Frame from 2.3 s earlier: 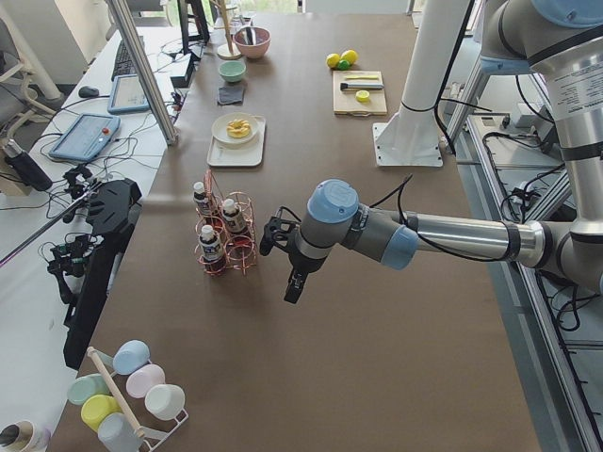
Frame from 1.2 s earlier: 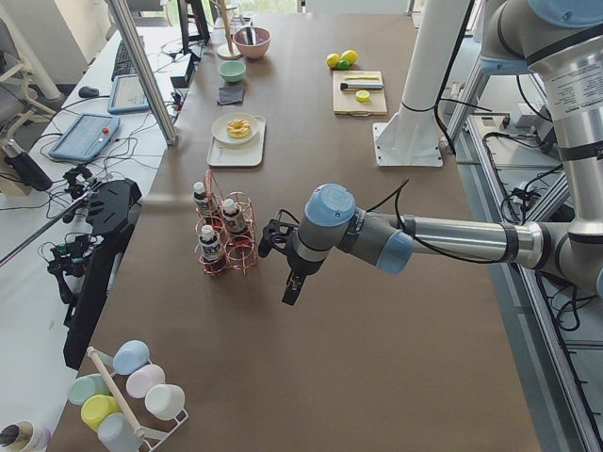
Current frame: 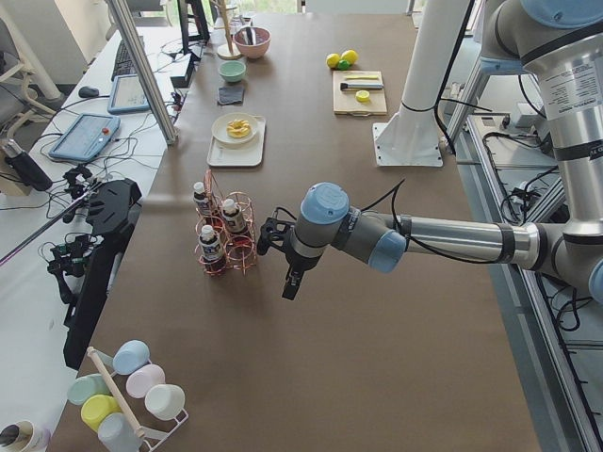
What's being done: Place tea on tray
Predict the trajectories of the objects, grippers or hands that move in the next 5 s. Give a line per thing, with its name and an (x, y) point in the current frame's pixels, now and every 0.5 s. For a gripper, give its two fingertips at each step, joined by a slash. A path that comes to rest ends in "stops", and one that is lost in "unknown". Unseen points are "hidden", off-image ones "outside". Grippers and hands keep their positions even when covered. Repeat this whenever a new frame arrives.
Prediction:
tea bottle with white cap: (236, 222) (236, 222) (236, 222) (236, 222) (236, 222) (236, 222) (236, 222) (236, 222) (236, 222) (240, 209) (246, 190)
robot's left gripper: (285, 293)/(294, 263) (283, 288)/(293, 260) (286, 286)/(296, 257) (258, 247)/(266, 219) (241, 219)/(248, 194) (233, 210)/(237, 187) (228, 210)/(232, 190) (229, 213)/(232, 196) (228, 211)/(230, 203) (223, 205)/(224, 197) (225, 179)/(227, 170)

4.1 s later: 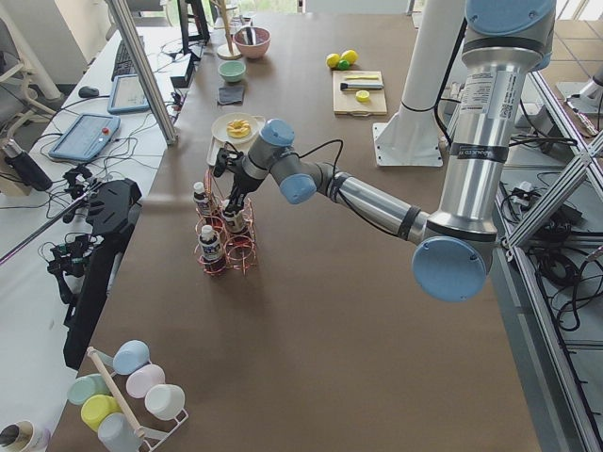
tea bottle with white cap: (236, 222) (241, 204) (247, 185) (264, 157) (288, 123) (296, 123) (305, 123) (310, 123) stops
robot's left gripper: (228, 211)/(229, 203) (220, 200)/(222, 192) (231, 171)/(232, 163) (250, 140)/(253, 133) (278, 103)/(280, 98) (296, 100)/(299, 95) (304, 105)/(306, 100) (304, 108)/(309, 100) (301, 106)/(309, 93) (287, 105)/(295, 90) (270, 121)/(280, 105)
robot's right gripper: (300, 9)/(298, 2) (300, 9)/(298, 2) (300, 9)/(299, 2) (300, 10)/(299, 3) (298, 13)/(296, 7) (293, 20)/(291, 15) (293, 23)/(290, 18) (291, 23)/(288, 19) (284, 29)/(282, 24) (277, 45)/(280, 42) (285, 72)/(291, 68)

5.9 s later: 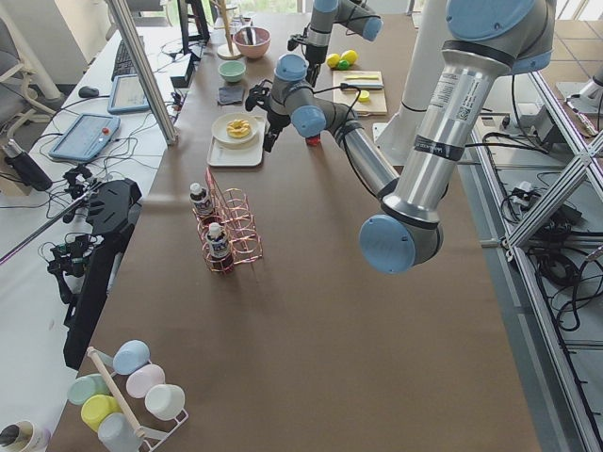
tea bottle with white cap: (313, 123) (308, 121) (303, 119) (278, 121) (249, 124) (226, 127) (227, 133) (228, 137) stops
robot's left gripper: (269, 151)/(280, 132) (270, 150)/(281, 131) (271, 152)/(281, 133) (271, 153)/(281, 134) (276, 164)/(285, 144) (273, 167)/(282, 147) (276, 168)/(285, 147) (278, 168)/(287, 148) (279, 169)/(287, 149) (277, 169)/(285, 147) (259, 179)/(272, 157)
robot's right gripper: (307, 101)/(312, 93) (311, 105)/(314, 98) (304, 98)/(306, 95) (275, 90)/(278, 86) (234, 98)/(238, 95) (219, 107)/(224, 103) (219, 113)/(223, 110) (224, 118)/(228, 114) (225, 119)/(231, 113) (229, 98)/(236, 89) (241, 52)/(244, 44)

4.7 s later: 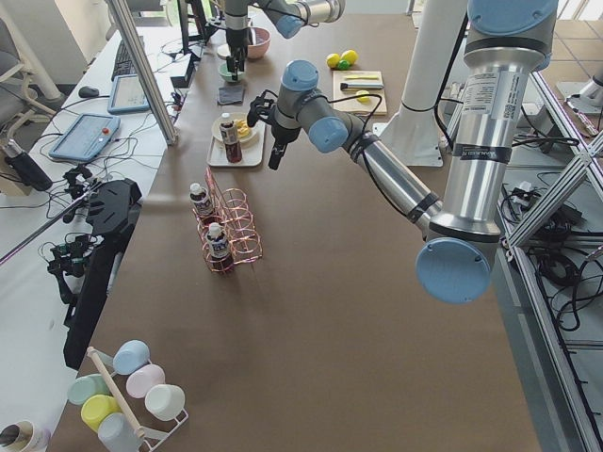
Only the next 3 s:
robot's left gripper: (274, 168)/(283, 146) (250, 192)/(266, 171) (259, 239)/(276, 213) (290, 310)/(303, 277) (290, 324)/(302, 290) stops
robot's right gripper: (233, 82)/(239, 74) (247, 38)/(249, 29) (278, 2)/outside outside outside outside (299, 5)/outside

